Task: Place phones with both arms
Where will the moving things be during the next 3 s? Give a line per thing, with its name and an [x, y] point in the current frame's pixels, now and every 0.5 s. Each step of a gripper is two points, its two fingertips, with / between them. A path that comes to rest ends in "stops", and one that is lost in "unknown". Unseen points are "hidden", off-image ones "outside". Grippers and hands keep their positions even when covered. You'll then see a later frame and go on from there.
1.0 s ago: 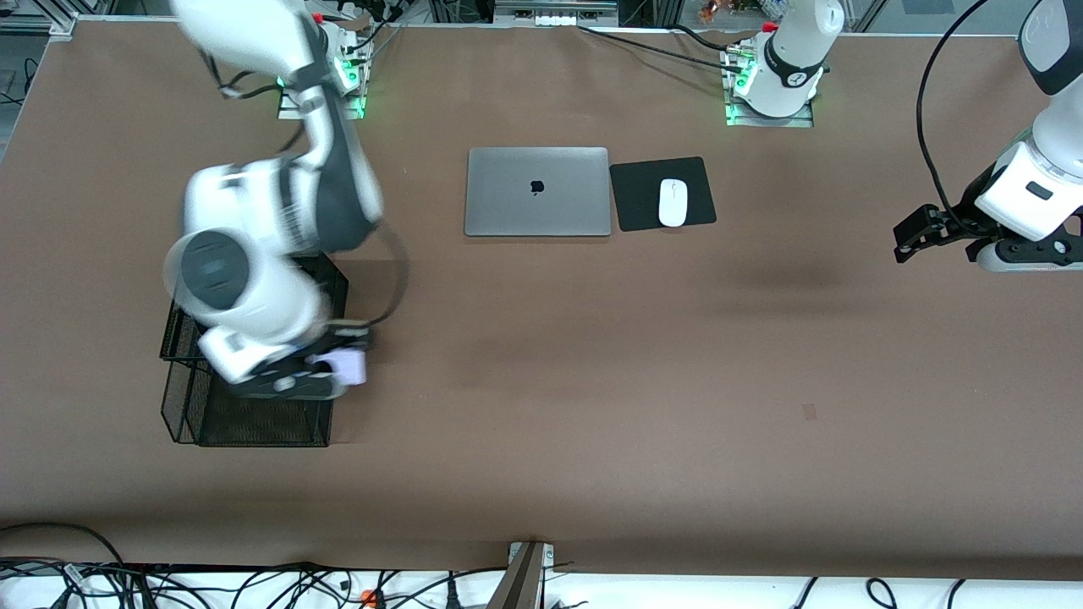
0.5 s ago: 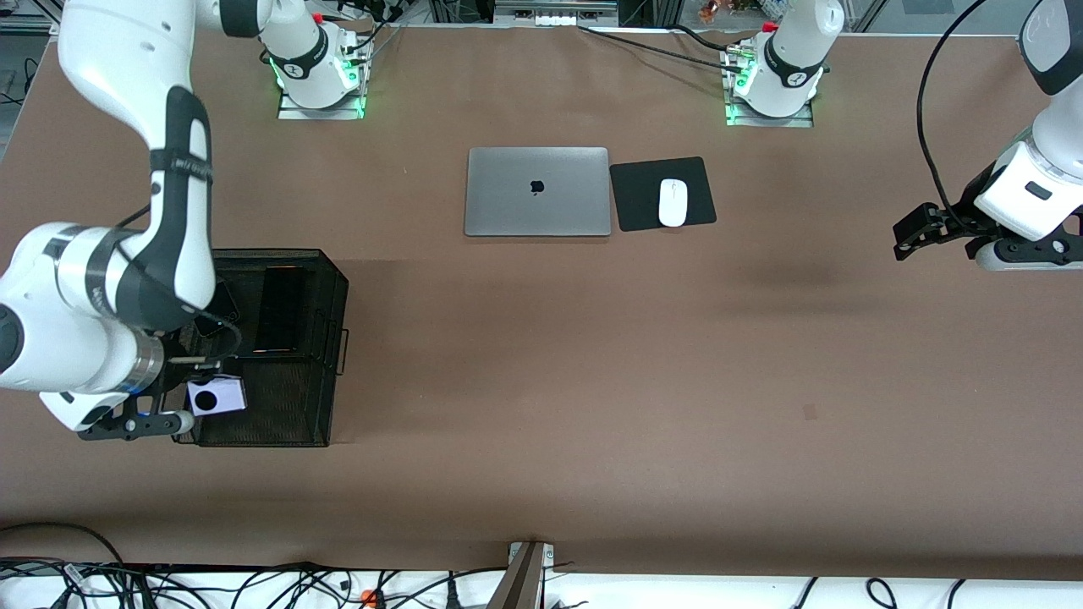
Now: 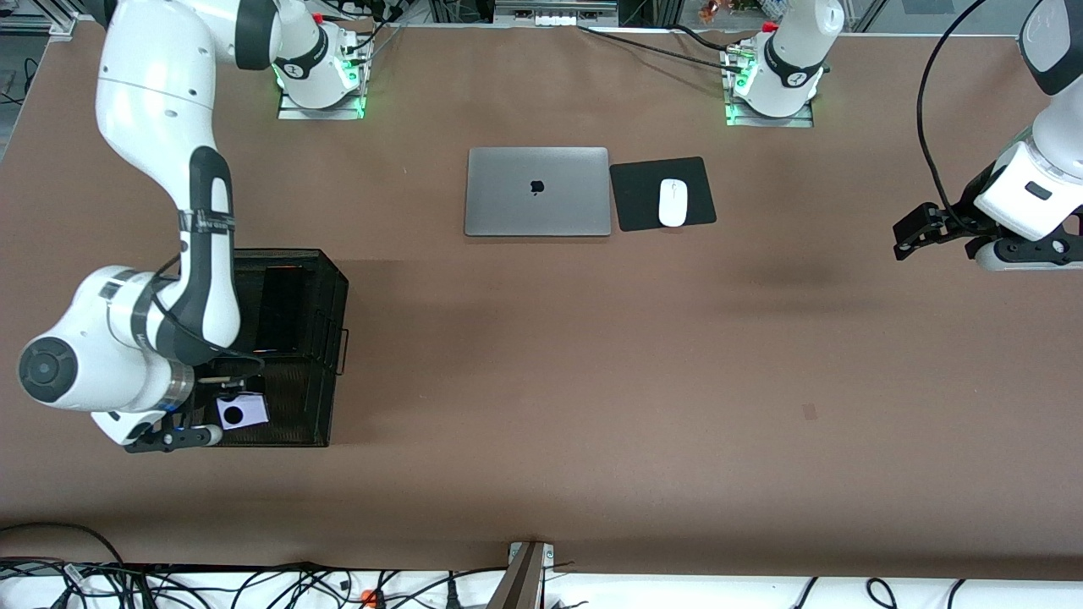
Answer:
robot's right gripper: [215, 393]/[257, 389] [216, 397]/[264, 394] [179, 378]/[229, 375] [143, 339]/[199, 333] [121, 285]/[186, 279] [98, 219]/[166, 215] [42, 189]/[115, 190]

